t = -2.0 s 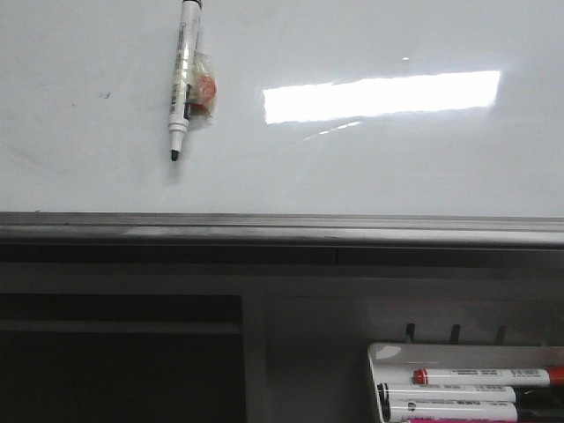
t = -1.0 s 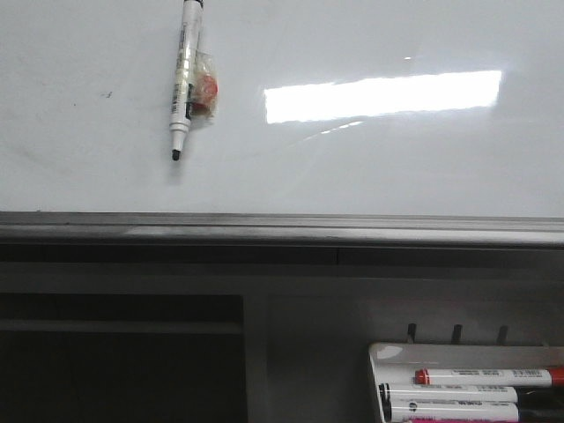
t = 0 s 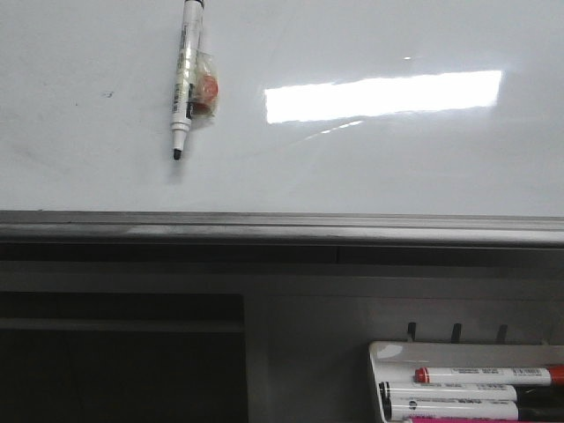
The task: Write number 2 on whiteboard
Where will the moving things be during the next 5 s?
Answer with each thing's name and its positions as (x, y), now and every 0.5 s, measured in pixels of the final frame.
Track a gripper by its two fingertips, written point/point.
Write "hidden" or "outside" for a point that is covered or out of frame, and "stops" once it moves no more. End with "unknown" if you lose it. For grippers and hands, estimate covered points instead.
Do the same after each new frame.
black marker with taped red magnet: (187, 78) (187, 78) (189, 77) (189, 73) (115, 54) (18, 37) (13, 35) (9, 39) (9, 43) hidden hidden
left gripper: outside (91, 55)/(59, 69) (206, 105)/(151, 114) (199, 116)/(160, 118) (185, 122)/(153, 116) outside outside outside outside outside outside

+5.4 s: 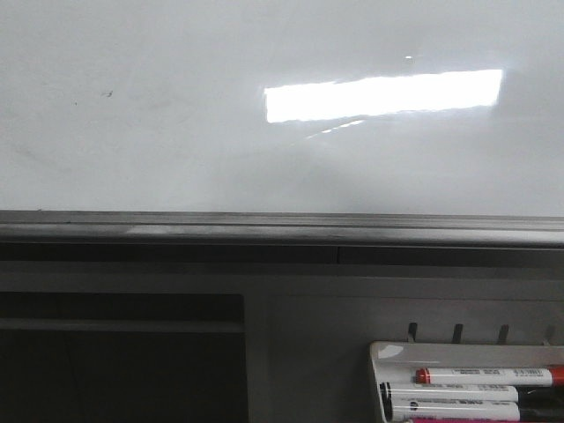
black marker with taped red magnet: hidden (273, 63) (301, 20) (339, 11) (368, 12) (359, 58) (405, 87) hidden hidden hidden hidden
right gripper: outside (264, 46)/(298, 44) (296, 6)/(326, 2) outside outside outside (396, 72)/(427, 68) outside outside outside outside

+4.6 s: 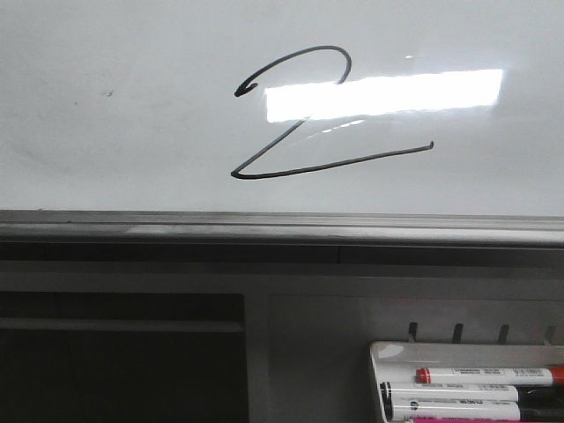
black marker with taped red magnet: hidden hidden hidden hidden (123, 58) (127, 63) (134, 72) (137, 78) stops
left gripper: outside outside outside outside (138, 86)/(97, 92) (146, 92)/(103, 98) (158, 102)/(114, 108) (172, 107)/(116, 114) (172, 82)/(90, 99) outside outside

